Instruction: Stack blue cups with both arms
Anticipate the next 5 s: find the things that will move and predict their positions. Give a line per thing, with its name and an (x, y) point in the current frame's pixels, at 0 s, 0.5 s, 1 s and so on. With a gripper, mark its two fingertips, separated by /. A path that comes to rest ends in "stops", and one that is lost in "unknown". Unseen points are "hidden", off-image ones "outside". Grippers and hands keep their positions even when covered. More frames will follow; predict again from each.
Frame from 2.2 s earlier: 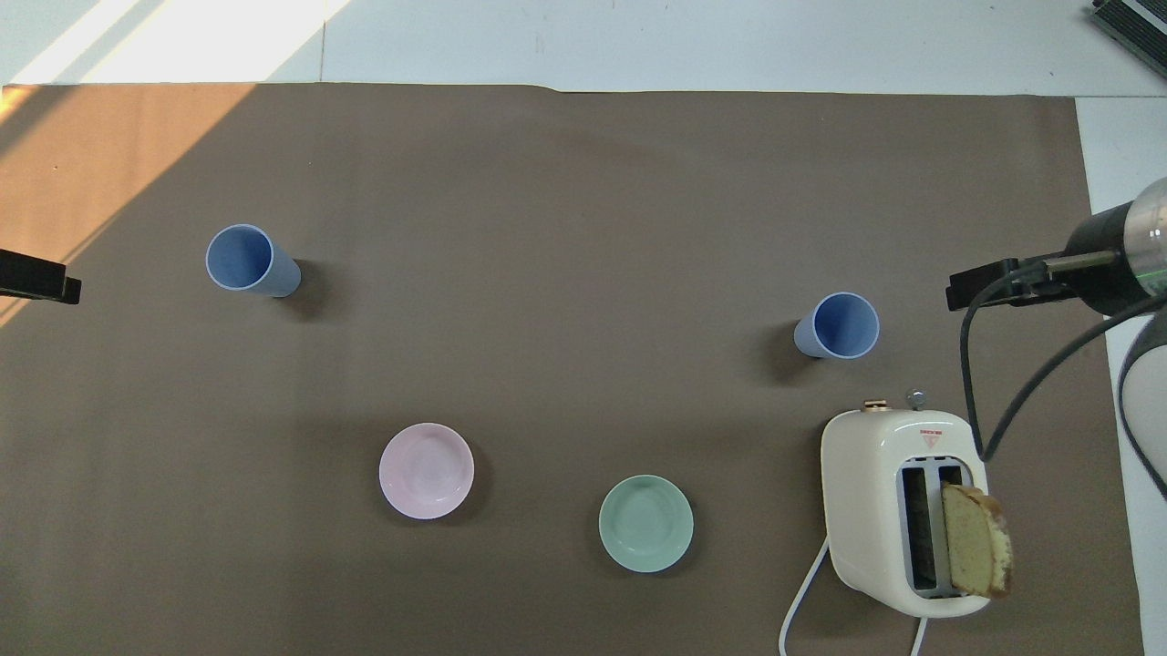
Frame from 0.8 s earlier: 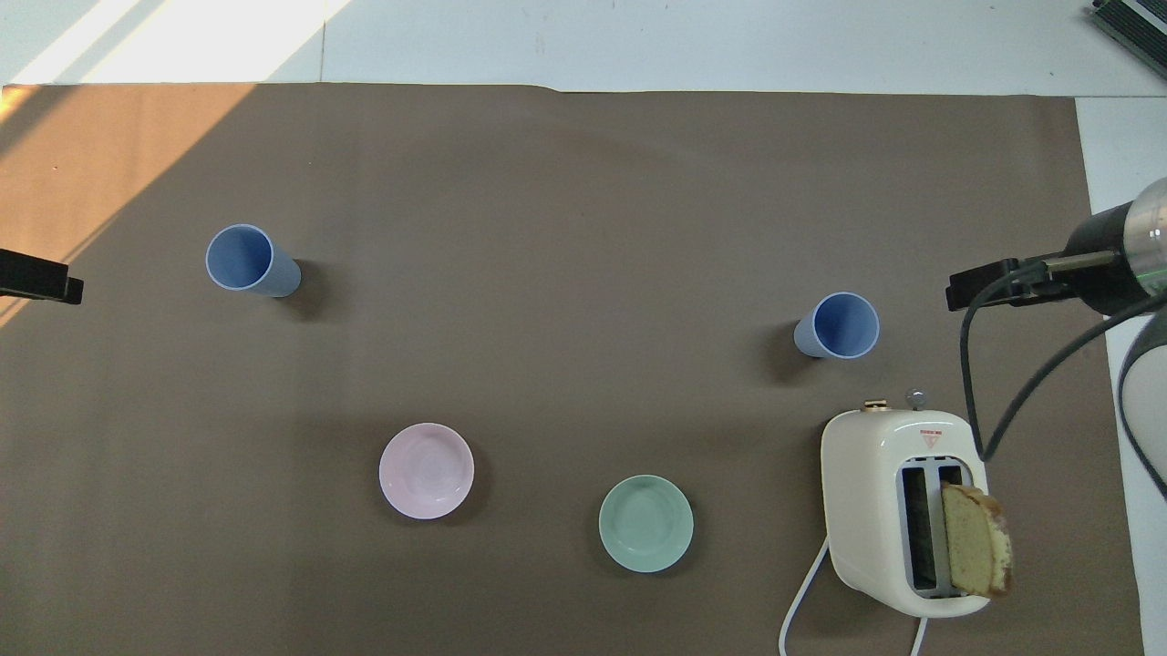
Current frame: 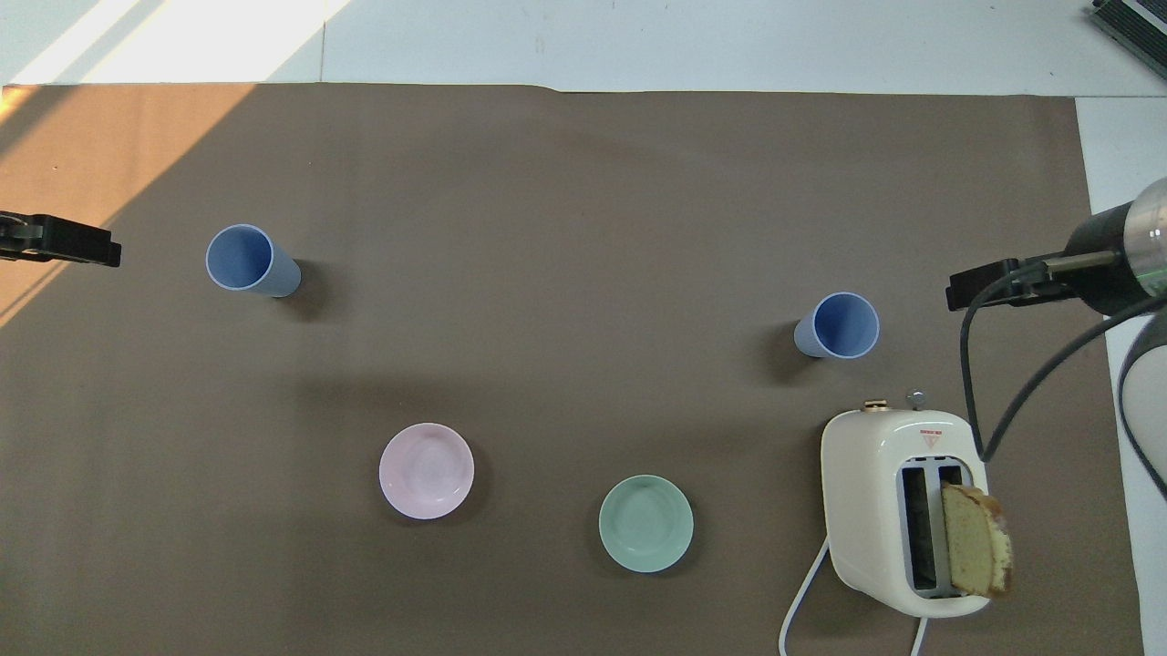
blue cup: (252, 261) (252, 261) (252, 261) (250, 261) (248, 260) (316, 259) (460, 279) (513, 301) (540, 321) stops
left gripper: (120, 257)/(111, 246) (173, 232)/(169, 221) (211, 240)/(211, 231) (225, 250)/(226, 242) (234, 259)/(236, 252) (308, 257)/(310, 250) (462, 279)/(466, 272) (508, 287)/(511, 278) (522, 286)/(524, 275) (341, 258)/(343, 247) (159, 226)/(151, 213)
right gripper: (948, 299)/(952, 288) (948, 299)/(952, 288) (948, 299)/(952, 288) (948, 299)/(952, 288) (948, 299)/(952, 288) (948, 299)/(952, 288) (948, 299)/(952, 288) (948, 299)/(952, 288) (948, 299)/(952, 288) (948, 299)/(952, 288) (921, 299)/(921, 288)

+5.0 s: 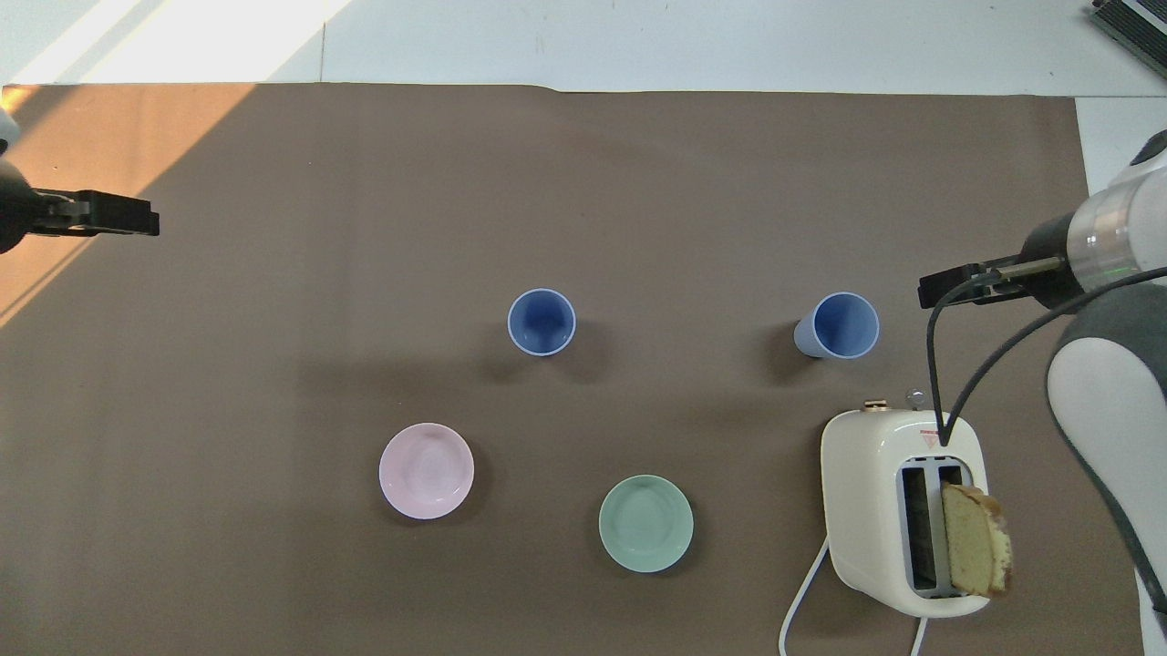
blue cup: (837, 326) (837, 326) (837, 326) (836, 324) (830, 314) (771, 272) (631, 271) (552, 282) (531, 288) (529, 306) (537, 316)
left gripper: (159, 226)/(151, 213) (90, 268)/(77, 257) (106, 298)/(94, 287) stops
right gripper: (921, 299)/(921, 288) (871, 301)/(869, 290) (845, 318)/(845, 307) (845, 323)/(847, 314) (845, 310)/(846, 300) (791, 265)/(793, 254) (625, 263)/(626, 252) (539, 275)/(539, 264) (514, 281)/(514, 270) (510, 297)/(510, 287) (511, 302)/(511, 287)

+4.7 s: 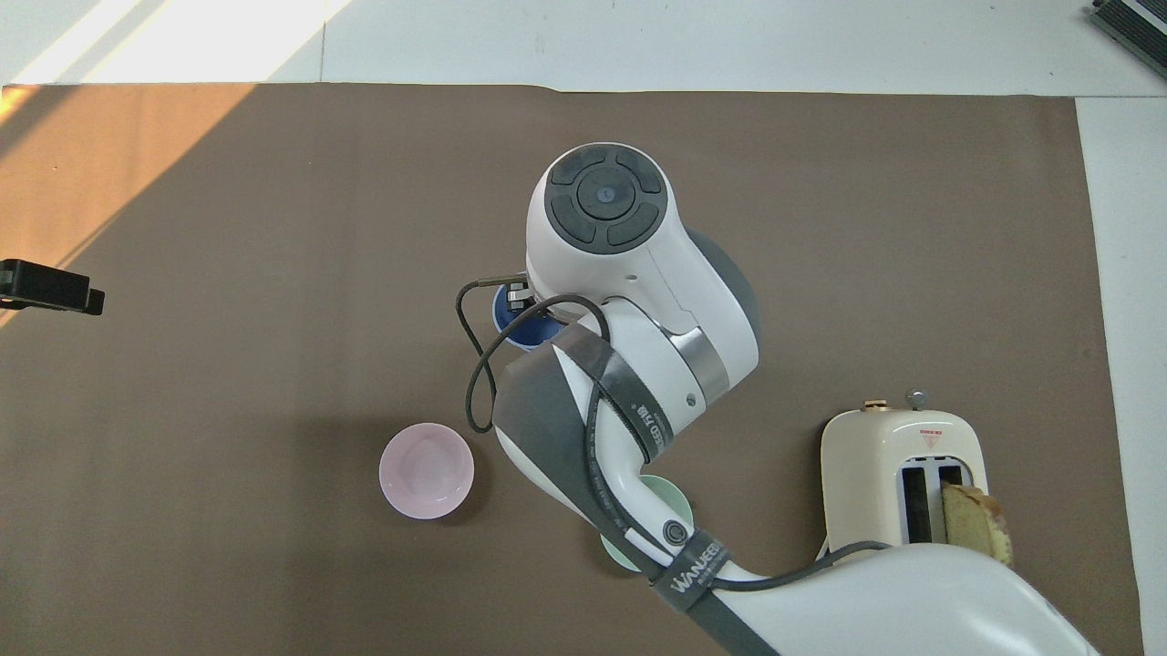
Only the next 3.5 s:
left gripper: (102, 304)/(89, 293) (104, 304)/(91, 293) (102, 304)/(90, 293) (102, 304)/(89, 293) (101, 304)/(88, 293) (96, 306)/(83, 295) (87, 310)/(73, 301) (75, 313)/(61, 304)
right gripper: (509, 304)/(509, 293) (514, 300)/(514, 284) (553, 283)/(554, 266) (756, 264)/(753, 249) (902, 285)/(900, 270) (938, 303)/(939, 290) (948, 307)/(951, 294) (949, 306)/(952, 293)

